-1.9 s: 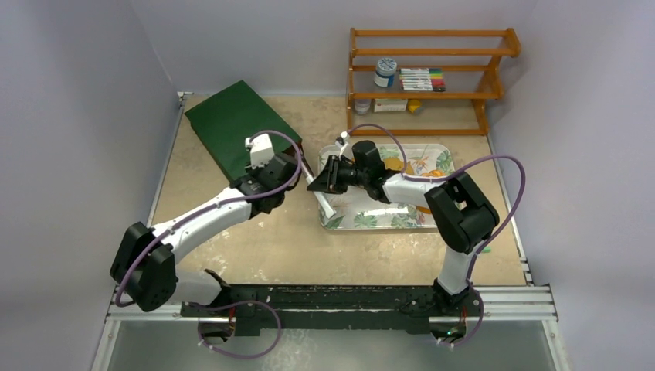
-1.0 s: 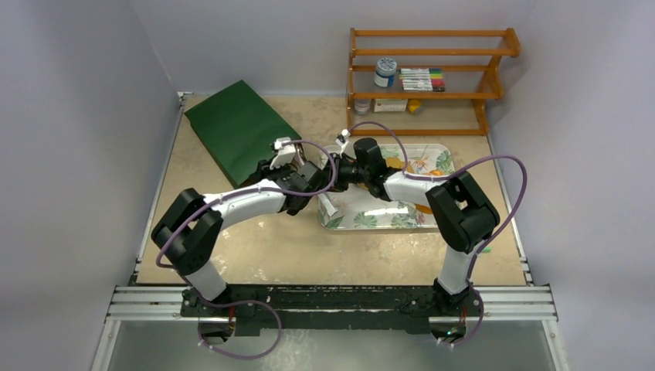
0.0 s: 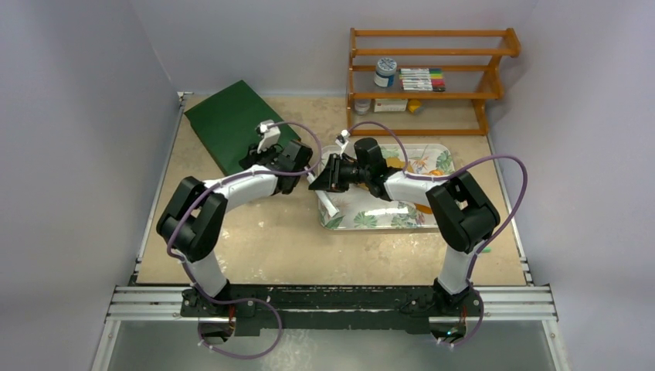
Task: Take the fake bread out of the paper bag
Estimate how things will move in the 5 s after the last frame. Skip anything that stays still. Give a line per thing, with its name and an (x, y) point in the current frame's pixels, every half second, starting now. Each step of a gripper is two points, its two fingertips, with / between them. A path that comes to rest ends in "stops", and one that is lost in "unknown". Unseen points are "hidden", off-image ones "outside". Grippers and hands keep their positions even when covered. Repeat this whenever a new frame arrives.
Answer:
green paper bag: (243, 131) (243, 131) (243, 131) (242, 131) (241, 129) (238, 125) (237, 119) (237, 119) (238, 121) stops
metal tongs with white handles: (313, 179) (313, 179) (313, 178) (313, 177) (313, 177) (314, 177) (316, 178) (327, 186) (328, 188) (327, 189) (323, 192)
robot's left gripper: (240, 161)/(242, 160) (245, 153)/(253, 150) (257, 170)/(269, 168) (253, 175)/(268, 173) (242, 168)/(256, 164) (238, 156)/(239, 156) (243, 135)/(243, 135) (240, 130)/(240, 130) (241, 133)/(241, 133) (237, 148)/(237, 148) (237, 146)/(237, 146)
robot's right gripper: (310, 187)/(313, 188) (311, 188)/(314, 189) (309, 185)/(312, 186) (309, 185)/(312, 186) (309, 185)/(312, 186) (309, 186)/(312, 187) (314, 186)/(317, 187) (327, 196)/(330, 197) (330, 192)/(333, 192) (324, 196)/(326, 196) (320, 195)/(321, 196)

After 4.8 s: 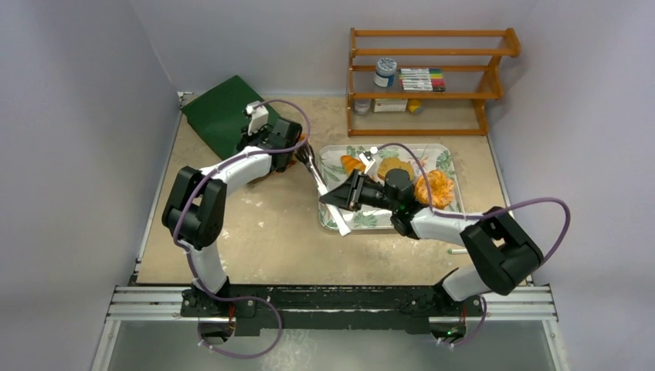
metal tongs with white handles: (323, 191) (323, 194) (325, 202) (318, 217) (310, 228) (310, 234) (306, 241) (301, 249) (282, 237) (283, 231) (300, 229)
fake baguette: (279, 158) (279, 179) (275, 194) (270, 199) (270, 199) (270, 200) (268, 202) (266, 204) (268, 205) (270, 204) (277, 200)
robot's right gripper: (320, 199)/(322, 200) (320, 205)/(321, 207) (321, 202)/(324, 202) (314, 232)/(318, 231) (309, 237)/(316, 236) (309, 246)/(317, 244) (304, 253)/(312, 250) (298, 263)/(308, 259) (280, 250)/(292, 246) (283, 246)/(293, 242) (300, 241)/(310, 237)

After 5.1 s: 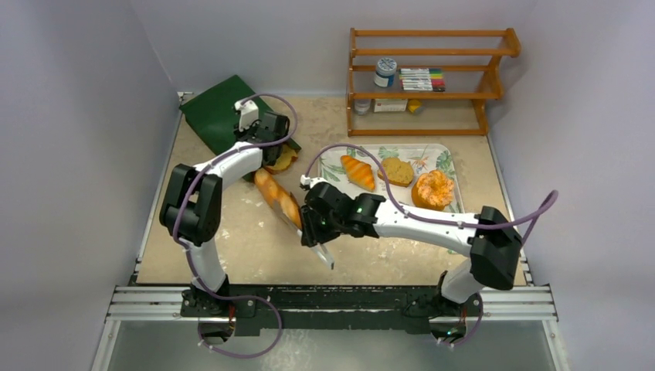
metal tongs with white handles: (303, 229) (327, 230) (358, 225) (356, 224) (343, 223) (339, 223) (340, 223) (336, 238) stops
fake baguette: (278, 199) (299, 203) (335, 192) (341, 186) (336, 181) (334, 181) (334, 183) stops
robot's right gripper: (303, 242)/(314, 238) (329, 237)/(339, 233) (359, 232)/(370, 231) (351, 233)/(363, 233) (336, 231)/(348, 232) (332, 232)/(344, 234) (333, 234)/(346, 237) (338, 229)/(351, 233) (332, 237)/(349, 239) (334, 245)/(348, 246) (344, 249)/(344, 249)

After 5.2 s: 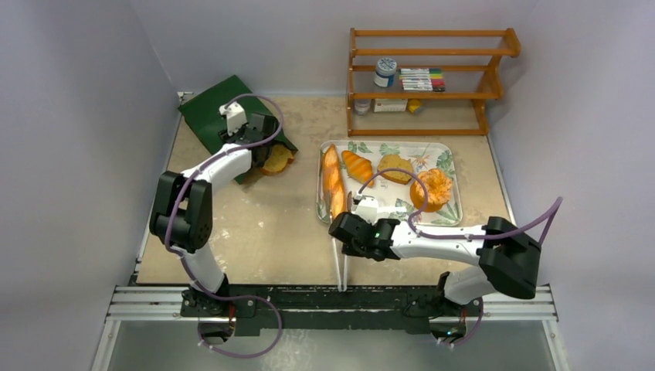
metal tongs with white handles: (340, 241) (341, 235) (333, 223) (323, 210) (313, 198) (306, 186) (303, 177) (298, 183) (295, 207) (293, 223) (293, 223)
robot's left gripper: (228, 152)/(236, 147) (221, 149)/(237, 138) (231, 156)/(251, 144) (242, 153)/(264, 140) (261, 163)/(284, 153) (272, 159)/(272, 159) (251, 161)/(251, 161) (235, 161)/(247, 154) (221, 153)/(237, 143) (219, 157)/(234, 146) (217, 157)/(232, 146)
robot's right gripper: (346, 246)/(347, 246) (348, 240)/(348, 240) (339, 230)/(340, 230) (322, 212)/(322, 212) (310, 196)/(311, 196) (313, 183)/(313, 183) (326, 164)/(327, 164) (303, 188)/(304, 188) (304, 211)/(304, 211) (295, 220)/(311, 216) (286, 231)/(312, 219)

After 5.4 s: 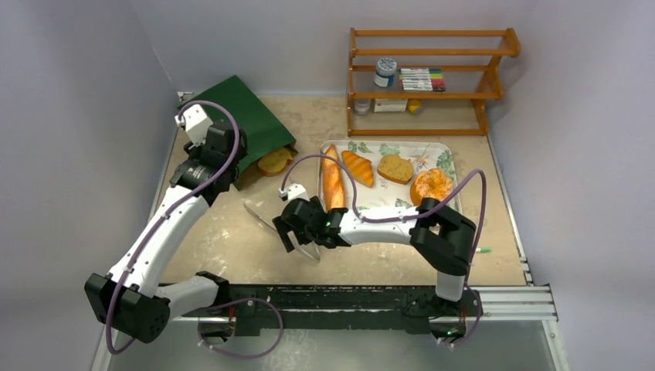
metal tongs with white handles: (293, 223) (293, 222) (295, 221) (293, 214) (286, 200) (283, 190) (283, 184) (287, 189) (292, 204) (299, 220) (308, 228)
fake bread slice: (274, 161) (274, 161) (274, 161) (274, 160) (273, 159) (272, 159) hidden hidden hidden (280, 186) (290, 189)
robot's left gripper: (215, 158)/(230, 147) (213, 163)/(229, 152) (214, 165)/(229, 154) (215, 167)/(229, 155) (216, 165)/(230, 153) (216, 165)/(231, 153) (217, 166)/(231, 154) (220, 166)/(234, 154) (228, 157)/(242, 146) stops
robot's right gripper: (286, 239)/(311, 225) (283, 239)/(307, 225) (287, 237)/(305, 228) (286, 218)/(304, 213) (284, 207)/(301, 201) (278, 200)/(297, 194) (285, 192)/(293, 190) (289, 200)/(297, 197) (292, 208)/(300, 205) (297, 229)/(306, 225) (315, 232)/(324, 229)

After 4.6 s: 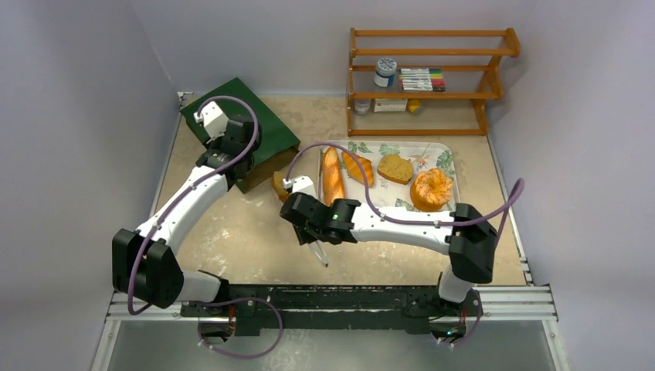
metal tongs with white handles: (303, 222) (309, 229) (312, 234) (305, 221) (298, 209) (295, 207) (303, 208) (339, 214) (333, 213) (310, 236) (317, 257)
fake bread slice: (283, 188) (290, 189) (295, 191) (292, 184) (288, 177) (283, 174) (286, 176) (307, 194) stops
robot's left gripper: (229, 152)/(243, 142) (229, 152)/(243, 141) (231, 155)/(244, 144) (233, 158)/(246, 148) (234, 160)/(247, 149) (232, 159)/(245, 149) (232, 160)/(245, 149) (233, 160)/(246, 149) (234, 162)/(246, 152) stops
robot's right gripper: (301, 232)/(309, 228) (315, 233)/(324, 230) (308, 246)/(323, 241) (293, 245)/(310, 240) (291, 215)/(307, 212) (297, 213)/(306, 211) (299, 216)/(308, 214) (348, 221)/(358, 222) (324, 218)/(333, 217) (307, 245)/(317, 243) (309, 262)/(319, 260)

